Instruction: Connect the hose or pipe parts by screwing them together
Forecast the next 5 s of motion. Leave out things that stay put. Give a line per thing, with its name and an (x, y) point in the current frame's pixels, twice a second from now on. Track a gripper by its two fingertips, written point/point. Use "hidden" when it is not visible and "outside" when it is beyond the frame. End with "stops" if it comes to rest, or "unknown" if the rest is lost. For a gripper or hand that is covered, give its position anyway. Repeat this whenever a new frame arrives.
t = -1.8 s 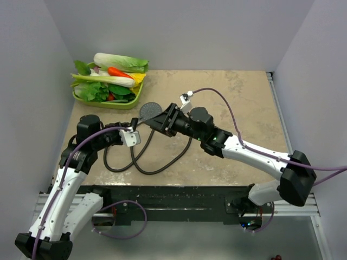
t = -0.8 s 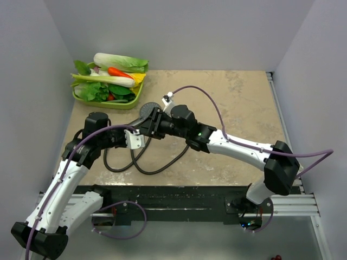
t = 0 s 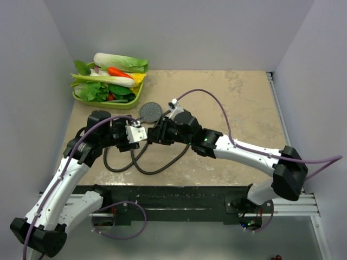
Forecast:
black T-shaped valve fitting: (150, 135) (175, 140) (179, 144) (174, 151) (172, 156) (169, 160) (164, 166) (155, 169) (146, 172) (145, 174) (168, 152)
robot's left gripper: (132, 124)/(136, 140) (129, 142)/(135, 153) (124, 146)/(129, 151) (130, 147)/(137, 153) (133, 146)/(138, 150) (136, 151)/(139, 153) (139, 148)/(144, 150) (141, 148)/(145, 150) (142, 148)/(146, 150) (146, 147)/(147, 147) (145, 146)/(145, 146)
robot's right gripper: (146, 136)/(150, 137) (176, 139)/(180, 139) (175, 145)/(179, 144) (171, 152)/(176, 151) (169, 160)/(173, 158) (166, 161)/(170, 159) (160, 168)/(164, 167) (150, 173)/(153, 171) (143, 175)/(146, 173) (140, 176)/(143, 174) (167, 145)/(171, 144)

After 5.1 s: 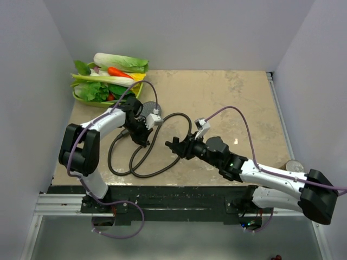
black T-shaped valve fitting: (175, 146) (180, 160) (178, 161) (175, 163) (173, 164) (172, 164) (173, 167) (172, 169) (172, 175) (176, 179) (183, 173)
robot's left gripper: (145, 145)/(146, 146) (155, 156)/(155, 157) (158, 165)/(158, 166) (160, 165)/(160, 166) (161, 166)/(160, 167) (159, 167)/(158, 168) (159, 168)/(159, 169) (156, 170)/(156, 170) (163, 170)/(162, 172) (162, 170)/(162, 172) (162, 159)/(163, 161)
robot's right gripper: (171, 147)/(174, 145) (178, 163)/(180, 160) (177, 166)/(178, 162) (173, 168)/(175, 164) (172, 167)/(174, 163) (169, 168)/(171, 164) (170, 170)/(172, 167) (168, 171)/(169, 168) (166, 181)/(167, 178) (173, 184)/(175, 181) (183, 170)/(184, 167)

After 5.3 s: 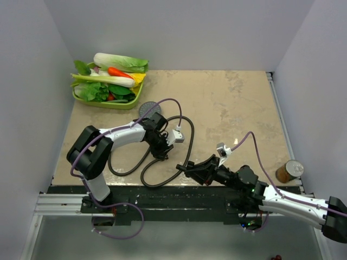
black T-shaped valve fitting: (187, 169) (187, 170) (187, 170) (187, 169) (188, 168) (188, 168) (186, 169) (183, 169) (179, 170) (177, 169) (175, 171)
robot's left gripper: (162, 156)/(163, 160) (163, 154)/(165, 160) (164, 149)/(166, 157) (165, 152)/(166, 156) (163, 151)/(165, 158) (162, 152)/(164, 157) (160, 154)/(161, 159) (159, 161)/(157, 165) (165, 168)/(163, 173) stops
robot's right gripper: (185, 172)/(186, 168) (185, 173)/(186, 170) (184, 173)/(186, 170) (185, 172)/(186, 169) (185, 172)/(187, 169) (186, 171)/(187, 168) (186, 173)/(188, 170) (181, 177)/(183, 173) (176, 173)/(178, 169) (175, 172)/(177, 168) (172, 175)/(174, 170)

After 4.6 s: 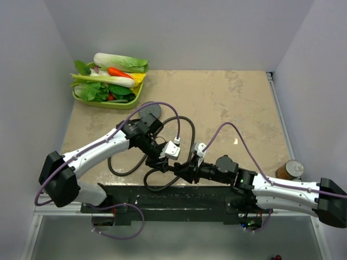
black T-shaped valve fitting: (177, 169) (175, 172) (173, 172) (174, 171) (176, 171) (180, 170) (184, 172) stops
robot's left gripper: (168, 167)/(166, 172) (166, 169)/(165, 173) (165, 169)/(164, 173) (164, 170)/(162, 174) (165, 167)/(164, 172) (171, 164)/(169, 169) (168, 171)/(166, 176) (174, 166)/(172, 171) (176, 166)/(174, 171) (175, 168)/(172, 174) (174, 169)/(172, 175)
robot's right gripper: (174, 173)/(176, 168) (172, 176)/(174, 171) (171, 176)/(173, 171) (170, 176)/(172, 172) (172, 174)/(174, 170) (175, 172)/(177, 169) (183, 172)/(184, 169) (183, 178)/(183, 173) stops

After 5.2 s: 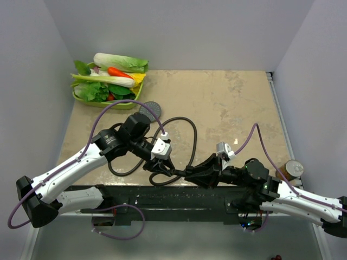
black T-shaped valve fitting: (185, 173) (184, 174) (182, 173) (180, 172) (178, 171) (177, 169) (178, 174) (180, 174) (182, 169) stops
robot's left gripper: (174, 169)/(172, 175) (174, 169)/(172, 175) (174, 169)/(172, 175) (171, 168)/(169, 174) (168, 168)/(166, 173) (168, 165)/(166, 170) (167, 163)/(166, 169) (170, 160)/(169, 166) (170, 166)/(169, 172) (170, 169)/(168, 174) (171, 165)/(170, 171)
robot's right gripper: (184, 177)/(185, 172) (183, 178)/(184, 173) (182, 177)/(183, 172) (178, 177)/(179, 172) (175, 176)/(176, 171) (175, 173)/(176, 169) (174, 175)/(177, 172) (181, 176)/(182, 173) (179, 171)/(181, 167) (179, 173)/(181, 169) (179, 174)/(181, 169)

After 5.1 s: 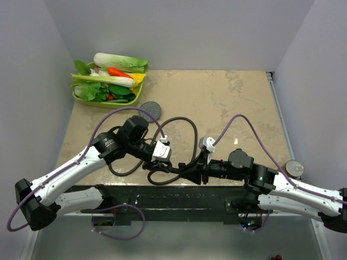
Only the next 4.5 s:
robot's left gripper: (171, 165)/(170, 171) (171, 166)/(169, 171) (170, 167)/(168, 172) (170, 167)/(168, 172) (169, 166)/(168, 172) (167, 166)/(165, 172) (164, 168)/(162, 174) (168, 163)/(166, 169) stops
robot's right gripper: (179, 174)/(181, 169) (179, 174)/(180, 170) (178, 172)/(179, 168) (177, 173)/(179, 168) (176, 173)/(178, 168) (174, 175)/(175, 171) (171, 176)/(173, 173) (174, 178)/(176, 176) (179, 172)/(180, 170) (176, 171)/(178, 168)

